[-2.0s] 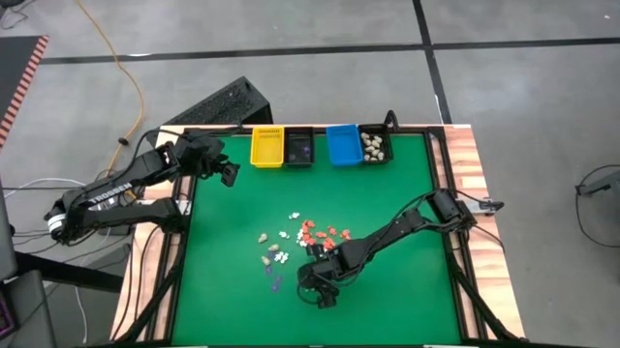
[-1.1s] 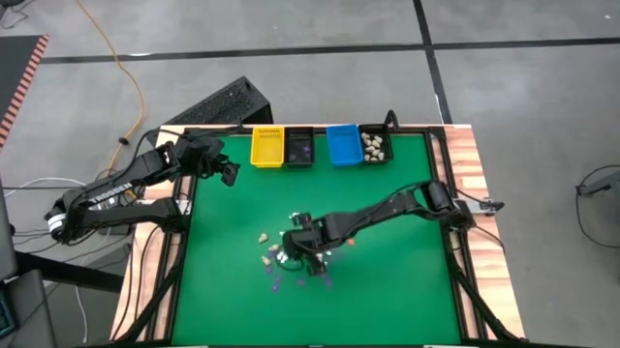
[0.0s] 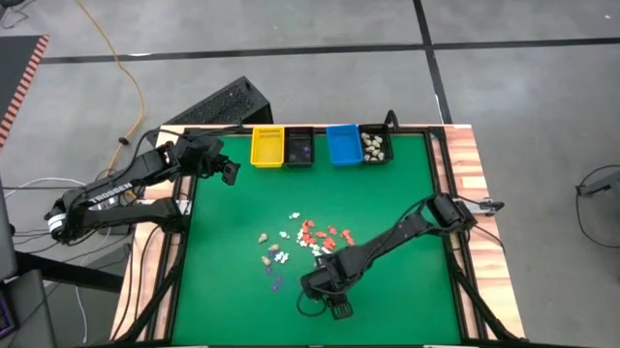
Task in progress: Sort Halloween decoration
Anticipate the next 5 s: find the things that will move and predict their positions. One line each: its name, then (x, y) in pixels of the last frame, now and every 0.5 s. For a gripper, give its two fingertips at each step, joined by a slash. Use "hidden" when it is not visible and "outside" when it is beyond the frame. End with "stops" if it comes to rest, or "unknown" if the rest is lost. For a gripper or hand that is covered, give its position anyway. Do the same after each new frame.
robot's right gripper: (329, 301)/(326, 288) (333, 298)/(331, 287) (360, 242)/(364, 234) (340, 253)/(344, 245) (336, 259)/(342, 245) (338, 259)/(342, 245) (340, 255)/(343, 246) (340, 252)/(341, 249) (339, 251)/(339, 250) (335, 252)/(335, 252) (324, 247)/(325, 246)

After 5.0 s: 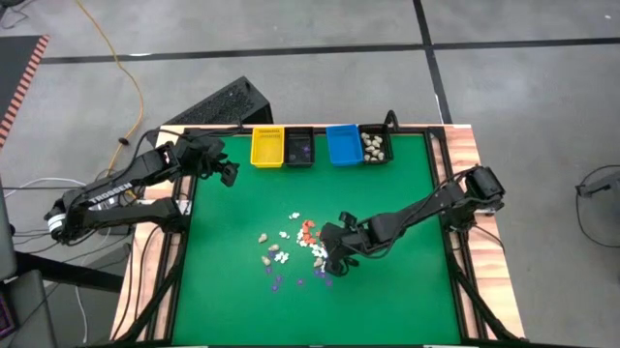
robot's right gripper: (324, 247)/(325, 246) (331, 259)/(334, 249) (332, 261)/(335, 253) (334, 257)/(334, 257) (329, 253)/(329, 253) (315, 233)/(315, 233) (306, 158)/(306, 158) (302, 137)/(304, 135) (300, 141)/(304, 137) (315, 211)/(317, 205) (323, 261)/(329, 252)

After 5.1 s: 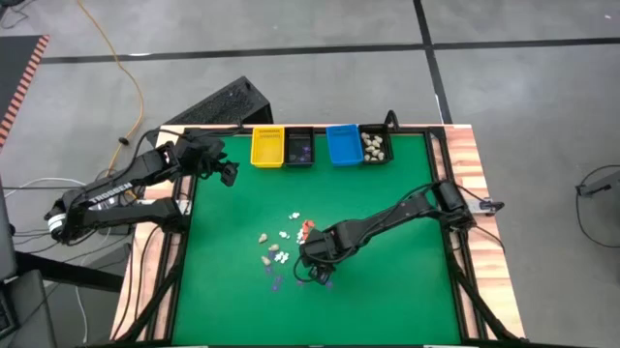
robot's right gripper: (323, 264)/(330, 253) (325, 256)/(331, 246) (328, 254)/(328, 253) (304, 220)/(304, 220) (297, 160)/(297, 160) (300, 142)/(306, 140) (303, 210)/(308, 204) (313, 273)/(316, 263) (312, 285)/(314, 275) stops

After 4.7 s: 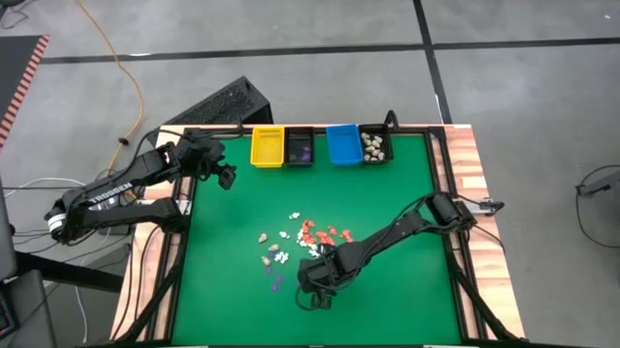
robot's right gripper: (314, 285)/(316, 275) (313, 279)/(315, 270) (316, 273)/(318, 269) (317, 270)/(317, 270) (307, 270)/(307, 269) (312, 273)/(319, 260) (317, 274)/(322, 262) (320, 268)/(320, 267) (315, 262)/(315, 261) (293, 198)/(293, 197) (300, 137)/(303, 136)

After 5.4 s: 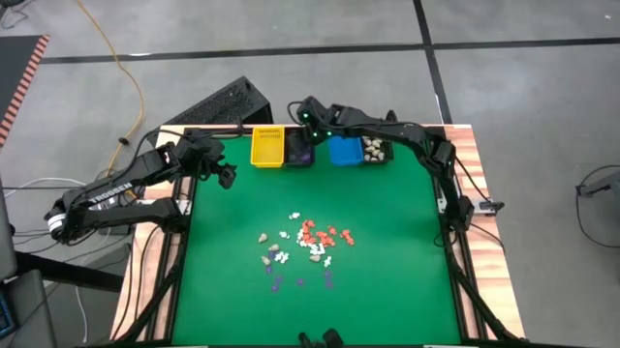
robot's right gripper: (295, 143)/(303, 140) (314, 241)/(320, 233) (325, 272)/(337, 263) (325, 277)/(338, 268) (320, 282)/(332, 272) (328, 278)/(334, 274) (329, 276)/(329, 276) (314, 265)/(314, 265) (302, 197)/(302, 197) (302, 151)/(303, 151) (297, 157)/(302, 154)

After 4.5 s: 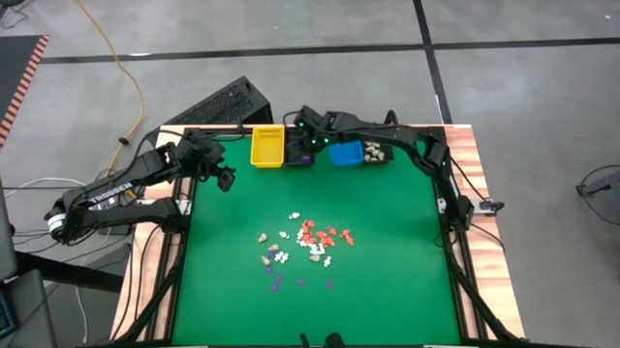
robot's right gripper: (302, 151)/(303, 151) (297, 157)/(302, 154) (304, 239)/(308, 234) (318, 283)/(329, 274) (327, 284)/(337, 275) (328, 291)/(338, 283) (329, 288)/(332, 285) (323, 289)/(323, 288) (306, 281)/(309, 270) (307, 282)/(307, 267) (306, 282)/(305, 267)

